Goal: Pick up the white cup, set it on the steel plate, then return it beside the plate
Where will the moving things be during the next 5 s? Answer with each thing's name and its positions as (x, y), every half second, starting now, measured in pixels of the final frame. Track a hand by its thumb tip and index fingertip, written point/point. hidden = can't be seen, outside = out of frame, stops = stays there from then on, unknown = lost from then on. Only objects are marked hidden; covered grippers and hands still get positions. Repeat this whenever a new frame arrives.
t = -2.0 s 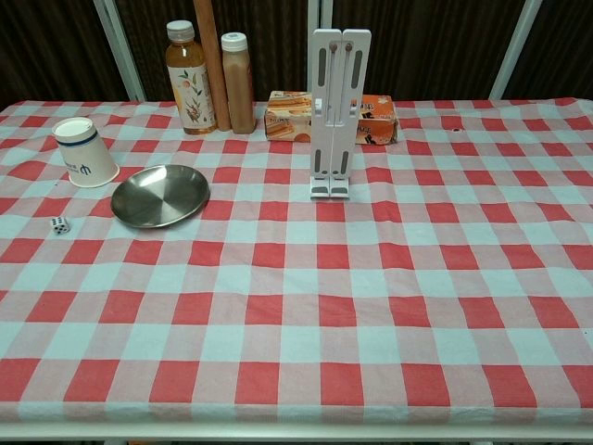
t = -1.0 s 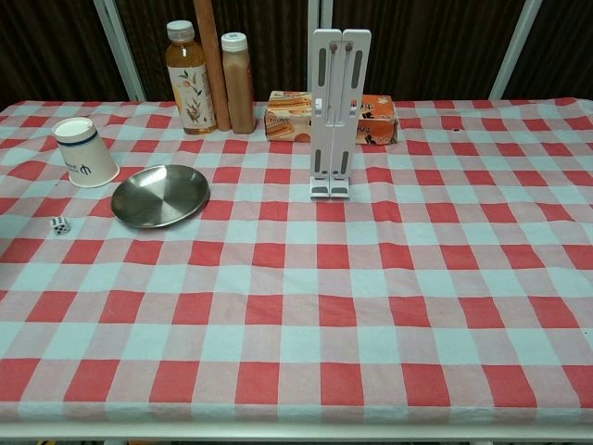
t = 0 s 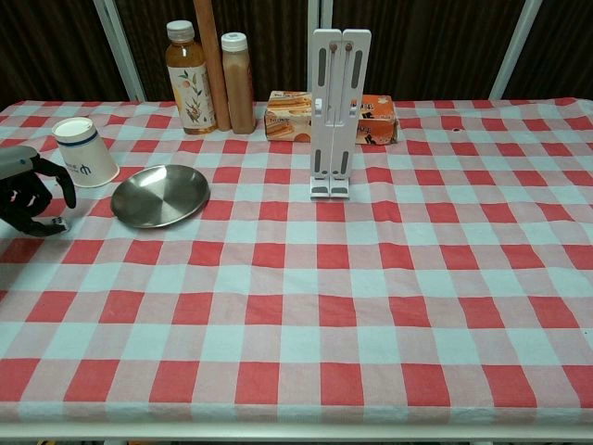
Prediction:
white paper cup: (86, 153) (86, 153) (86, 153) (86, 153) (86, 153) (86, 153) (86, 153) (86, 153) (86, 153) (100, 146) (133, 148)
small white die: (60, 225) (59, 226) (78, 204) (133, 193) (142, 195) stops
black five-fingered robot hand: (64, 228)/(72, 206) (61, 233)/(67, 219) (81, 210)/(86, 197) (134, 198)/(142, 187) (108, 166)/(120, 122) (62, 154)/(63, 105) (69, 148)/(65, 108) (95, 159)/(97, 121) (89, 156)/(82, 121) (101, 144)/(90, 110) (133, 149)/(125, 107)

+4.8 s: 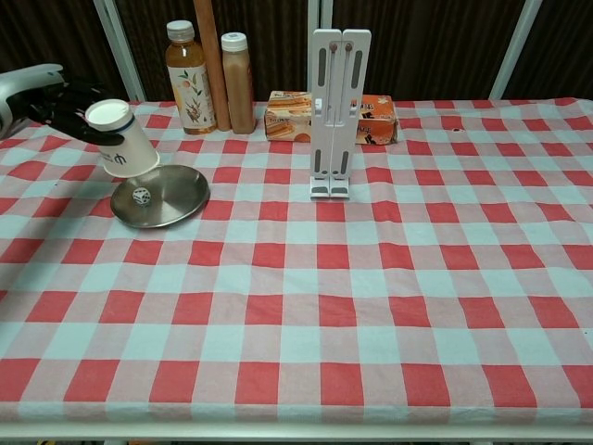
white paper cup: (122, 139) (148, 161) (175, 184) (143, 169) (152, 173) (153, 174) (146, 171) (145, 170) (141, 165) (145, 173) (151, 178)
black five-fingered robot hand: (122, 140)/(112, 98) (148, 163)/(145, 121) (174, 186)/(178, 145) (145, 171)/(143, 132) (154, 175)/(151, 136) (155, 176)/(153, 137) (148, 173)/(145, 134) (148, 172)/(144, 133) (144, 166)/(139, 127) (148, 175)/(146, 136) (153, 179)/(151, 141)

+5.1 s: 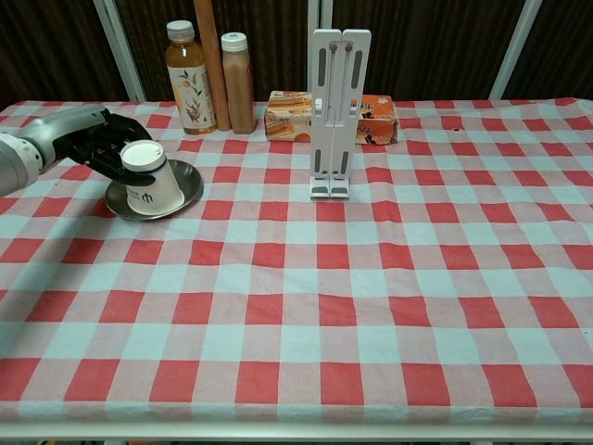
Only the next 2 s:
white paper cup: (152, 178) (104, 148) (63, 148) (44, 177) (44, 177)
black five-fingered robot hand: (154, 180)/(152, 141) (106, 150)/(95, 109) (60, 148)/(51, 104) (35, 173)/(36, 126) outside

